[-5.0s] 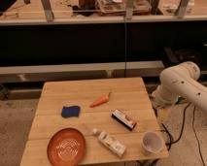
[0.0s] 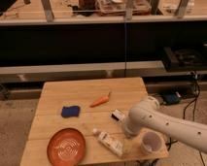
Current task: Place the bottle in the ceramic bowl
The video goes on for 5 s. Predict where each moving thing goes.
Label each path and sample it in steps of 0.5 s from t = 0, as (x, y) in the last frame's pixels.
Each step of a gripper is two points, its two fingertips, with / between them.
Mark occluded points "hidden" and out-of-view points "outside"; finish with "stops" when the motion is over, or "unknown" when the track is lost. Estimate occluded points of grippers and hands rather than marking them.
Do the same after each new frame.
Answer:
white plastic bottle: (109, 143) (109, 142) (108, 141) (107, 140) (106, 138) (105, 137) (104, 136) (104, 135) (103, 134) (102, 133) (101, 132)

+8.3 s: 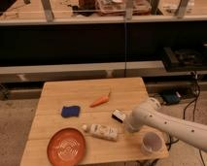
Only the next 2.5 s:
robot gripper: (128, 144)/(125, 119) (128, 145)/(124, 118) (128, 147)/(123, 118) (128, 148)/(122, 118) (126, 148)/(120, 117) (125, 147)/(118, 117)

